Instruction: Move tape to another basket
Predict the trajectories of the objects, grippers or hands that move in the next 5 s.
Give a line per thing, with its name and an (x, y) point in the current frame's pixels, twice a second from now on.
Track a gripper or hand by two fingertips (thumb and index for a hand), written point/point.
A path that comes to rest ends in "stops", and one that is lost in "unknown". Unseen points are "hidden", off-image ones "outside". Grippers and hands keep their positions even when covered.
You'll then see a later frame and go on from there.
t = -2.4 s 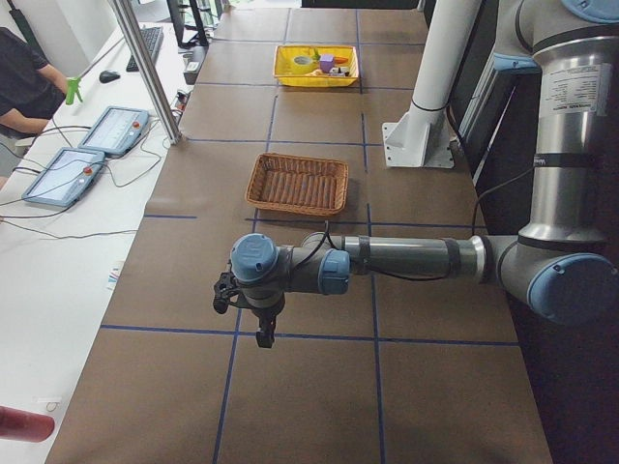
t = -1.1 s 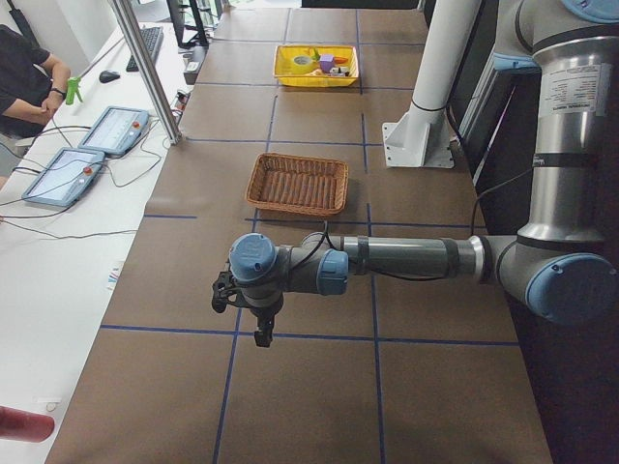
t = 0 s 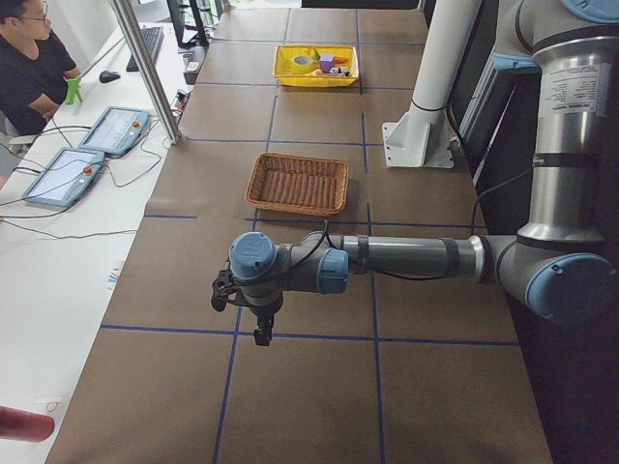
yellow tape roll: (302, 66) (302, 66) (302, 66) (302, 66) (302, 66) (302, 66) (302, 66) (298, 61) (292, 56) stops
white reacher stick with green handle: (103, 60) (103, 60) (102, 60) (96, 56) (69, 41) (66, 61) (97, 123) (104, 141) (104, 145) (104, 149) (103, 150)
hand on the left: outside outside (62, 77)/(68, 82) (71, 79)/(76, 82) (52, 72)/(59, 77) (49, 72)/(56, 78) (68, 80)/(73, 87) (81, 81)/(87, 85) (93, 78)/(100, 80) (104, 76)/(113, 75) (108, 75)/(118, 73)
hand on the right: outside outside (75, 77)/(79, 81) outside outside (71, 85)/(76, 88) (69, 84)/(75, 88) (88, 70)/(95, 73) (112, 53)/(121, 53) (137, 36)/(148, 33) (146, 30)/(158, 26)
robot's left gripper: (268, 337)/(275, 303) (268, 337)/(275, 303) (268, 337)/(275, 303) (268, 337)/(275, 303) (269, 338)/(275, 303) (269, 339)/(276, 305) (269, 339)/(276, 304) (269, 338)/(275, 303) (267, 333)/(274, 299) (255, 313)/(267, 281) (259, 254)/(266, 225)
robot's right gripper: outside (293, 10)/(292, 3) (295, 31)/(295, 24) (300, 50)/(300, 41) (302, 58)/(303, 49) (304, 65)/(304, 56) (304, 67)/(304, 59) (303, 65)/(303, 63) (296, 52)/(296, 50) (288, 48)/(289, 47) (291, 57)/(292, 57)

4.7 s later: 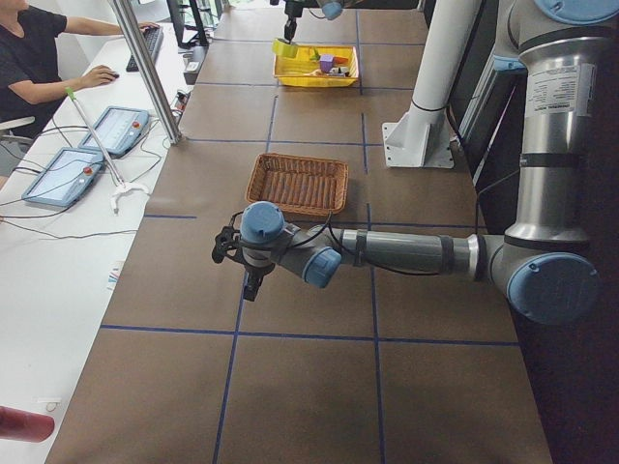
yellow tape roll: (284, 48) (294, 55) (304, 61) (317, 66) (341, 66) (352, 67) (353, 66) (352, 66) (352, 66) (352, 66) (347, 71)
hand on the left: (108, 75)/(118, 73) (108, 75)/(118, 73) (108, 75)/(117, 73) (107, 74)/(117, 72) (107, 74)/(117, 72) (107, 74)/(117, 72) (107, 74)/(117, 72) (107, 74)/(117, 72) (107, 74)/(117, 72) (107, 74)/(117, 72) (96, 75)/(104, 75)
robot's left gripper: (253, 296)/(265, 266) (263, 226)/(267, 198) (281, 151)/(278, 123) (310, 108)/(302, 80) (329, 76)/(318, 50) (335, 72)/(324, 46) (345, 70)/(333, 46) (354, 66)/(343, 42) (356, 63)/(345, 41) (356, 62)/(346, 41) (352, 53)/(350, 48)
robot's right gripper: (288, 50)/(289, 50) (294, 62)/(295, 62) (308, 77)/(309, 79) (323, 78)/(324, 81) (346, 79)/(346, 83) (355, 79)/(355, 82) (352, 78)/(352, 82) (351, 78)/(352, 82) (351, 79)/(352, 83) (351, 78)/(352, 82) (351, 67)/(354, 86)

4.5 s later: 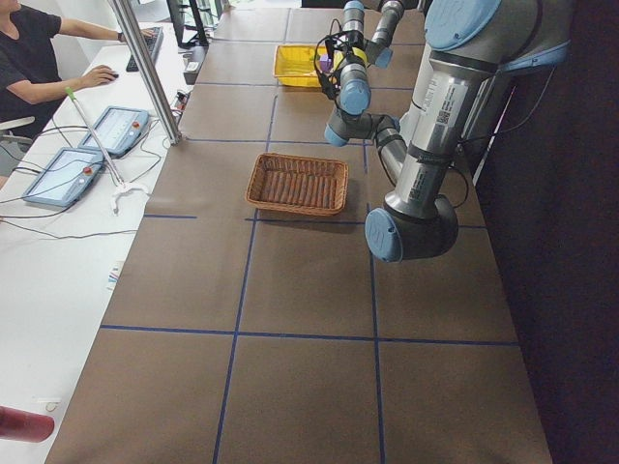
yellow tape roll: (352, 66) (347, 71) (341, 76) (335, 85) (322, 113) (310, 142) (299, 170) (302, 176) (305, 183) (307, 187) hidden
hand on the left: (107, 74)/(117, 72) (95, 75)/(103, 75) (82, 75)/(88, 78) (72, 75)/(76, 80) outside outside outside outside outside outside outside
robot's left gripper: (356, 61)/(346, 41) (352, 53)/(350, 48) (352, 55)/(350, 50) (328, 76)/(326, 70) (312, 102)/(311, 96) (305, 127)/(304, 122) (302, 162)/(302, 157) (311, 177)/(312, 173) (302, 183)/(307, 169) (279, 194)/(288, 176) (255, 247)/(268, 223)
robot's right gripper: (351, 78)/(352, 82) (351, 67)/(354, 86) (351, 67)/(354, 85) (336, 62)/(339, 79) (304, 50)/(306, 60) (291, 51)/(291, 50) (295, 40)/(291, 33) (300, 25)/(296, 17) (303, 13)/(299, 6) (309, 14)/(306, 7) (311, 13)/(309, 6)

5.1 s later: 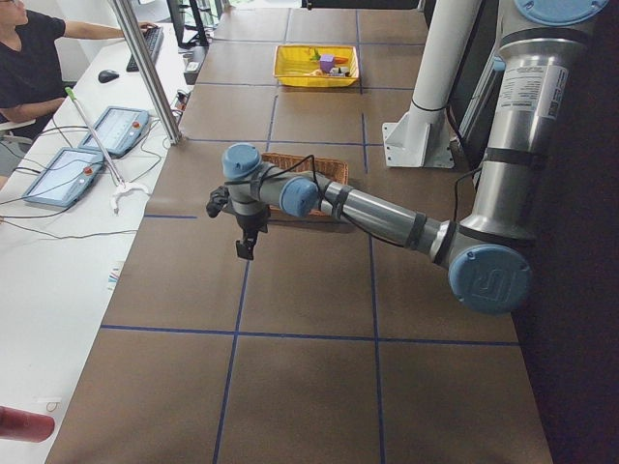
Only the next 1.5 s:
robot's left gripper: (250, 263)/(263, 238) (243, 336)/(255, 302) (270, 352)/(278, 316) (284, 350)/(291, 314)

